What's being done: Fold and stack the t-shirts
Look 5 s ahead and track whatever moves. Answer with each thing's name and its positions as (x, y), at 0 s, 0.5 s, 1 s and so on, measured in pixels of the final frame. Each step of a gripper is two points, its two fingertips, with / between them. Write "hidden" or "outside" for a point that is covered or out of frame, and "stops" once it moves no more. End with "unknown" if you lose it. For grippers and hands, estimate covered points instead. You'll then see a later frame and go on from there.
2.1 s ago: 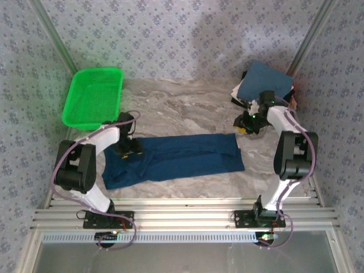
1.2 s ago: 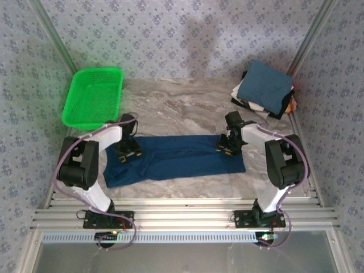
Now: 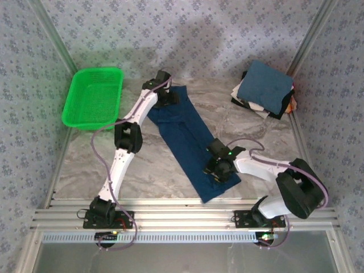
navy t-shirt with Mickey Mouse print: (192, 143) (180, 139) (179, 139) (178, 138) stops
robot's left gripper: (166, 105)/(175, 102) (171, 94)/(179, 90) (169, 85)/(180, 77) (162, 113)/(177, 106) (143, 183)/(153, 175) (152, 190)/(162, 183) (159, 191)/(168, 185) (161, 193)/(166, 189) (166, 188)/(168, 186) (165, 187)/(166, 186) (162, 187)/(162, 187)
robot's right gripper: (207, 172)/(216, 178) (178, 172)/(187, 178) (179, 169)/(193, 177) (208, 175)/(220, 182) (202, 177)/(211, 182) (201, 181)/(209, 185) (199, 183)/(207, 187) (199, 184)/(207, 187) (200, 186)/(206, 188) (198, 186)/(203, 188) (197, 188)/(197, 188)

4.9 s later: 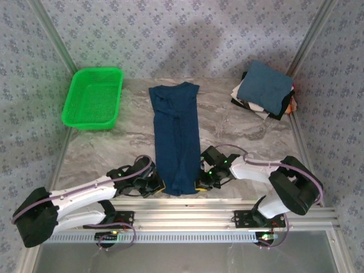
navy t-shirt with Mickey Mouse print: (177, 138) (176, 132) (176, 125) (175, 120) (175, 119) (175, 117) stops
robot's left gripper: (163, 187)/(163, 187) (163, 181)/(163, 181) (158, 159)/(158, 159) (157, 135)/(157, 135) (155, 124)/(155, 124) (158, 119)/(158, 119) (157, 119)/(157, 119) (158, 117)/(158, 117) (150, 103)/(158, 95) (141, 123)/(150, 115) (148, 149)/(155, 141)
robot's right gripper: (197, 188)/(197, 188) (199, 184)/(200, 184) (195, 158)/(195, 159) (191, 133)/(192, 133) (192, 121)/(192, 121) (194, 120)/(194, 121) (193, 119)/(194, 119) (194, 119)/(194, 119) (199, 97)/(204, 102) (198, 117)/(204, 121) (194, 141)/(202, 146)

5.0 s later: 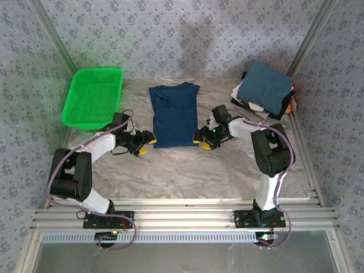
navy t-shirt with Mickey Mouse print: (175, 115) (175, 115) (175, 115) (175, 115) (173, 136) (172, 142) (171, 138) (170, 133) (170, 132) stops
robot's left gripper: (148, 149)/(155, 141) (151, 150)/(157, 141) (156, 147)/(161, 140) (160, 143)/(160, 143) (152, 164)/(152, 164) (146, 178)/(146, 178) (145, 161)/(146, 161) (145, 136)/(145, 136) (146, 123)/(146, 123) (147, 120)/(147, 120) (149, 116)/(149, 116)
robot's right gripper: (194, 141)/(202, 146) (192, 140)/(199, 145) (192, 140)/(198, 144) (191, 139)/(191, 140) (190, 164)/(191, 164) (188, 179)/(189, 179) (188, 156)/(189, 156) (188, 131)/(189, 131) (190, 120)/(191, 120) (190, 116)/(190, 117) (190, 114)/(191, 115)

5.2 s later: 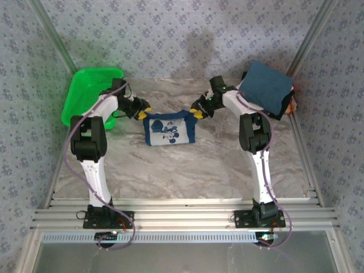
navy t-shirt with Mickey Mouse print: (170, 129) (170, 126) (170, 126) (171, 126) (171, 126) (171, 126) (170, 127) (167, 128) (163, 130) (170, 126) (188, 117)
robot's left gripper: (146, 115)/(150, 110) (141, 94)/(149, 86) (151, 127)/(158, 119) (150, 133)/(157, 126) (137, 118)/(146, 110) (128, 121)/(140, 110) (140, 128)/(150, 118) (144, 131)/(155, 121) (143, 131)/(153, 122) (122, 114)/(134, 104) (116, 117)/(128, 107)
robot's right gripper: (191, 111)/(195, 115) (194, 90)/(199, 95) (176, 117)/(178, 119) (185, 120)/(187, 123) (193, 114)/(199, 118) (202, 129)/(213, 136) (189, 119)/(199, 125) (180, 121)/(190, 125) (181, 129)/(185, 130) (188, 127)/(188, 127) (204, 106)/(204, 106)

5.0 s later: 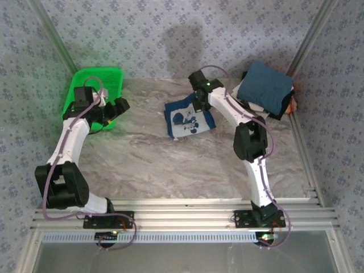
navy t-shirt with Mickey Mouse print: (188, 117) (209, 100) (230, 83) (243, 78) (255, 75) (258, 76) (258, 75) (256, 73) (259, 69) (266, 68) (267, 79)
robot's left gripper: (116, 116)/(128, 107) (115, 124)/(128, 115) (113, 130)/(126, 121) (112, 131)/(126, 122) (111, 132)/(125, 123) (111, 134)/(125, 125) (111, 136)/(125, 128) stops
robot's right gripper: (203, 107)/(204, 107) (230, 89)/(230, 89) (239, 72)/(239, 72) (256, 66)/(257, 66) (274, 67)/(274, 67) (279, 69)/(279, 70) (279, 81)/(280, 81) (271, 72)/(272, 73) (265, 51)/(265, 51) (280, 60)/(280, 61) (284, 78)/(284, 78)

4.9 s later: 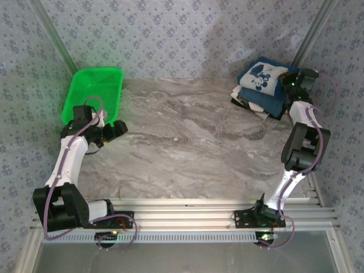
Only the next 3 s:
robot's left gripper: (111, 139)/(125, 130) (111, 141)/(125, 132) (111, 141)/(125, 132) (108, 125)/(122, 116) (96, 135)/(113, 126) (93, 143)/(111, 135) (104, 135)/(122, 132)
robot's right gripper: (284, 74)/(284, 75) (286, 88)/(286, 89) (281, 93)/(285, 107) (276, 103)/(285, 120) (240, 146)/(259, 152) (249, 146)/(270, 150) (245, 131)/(264, 133)

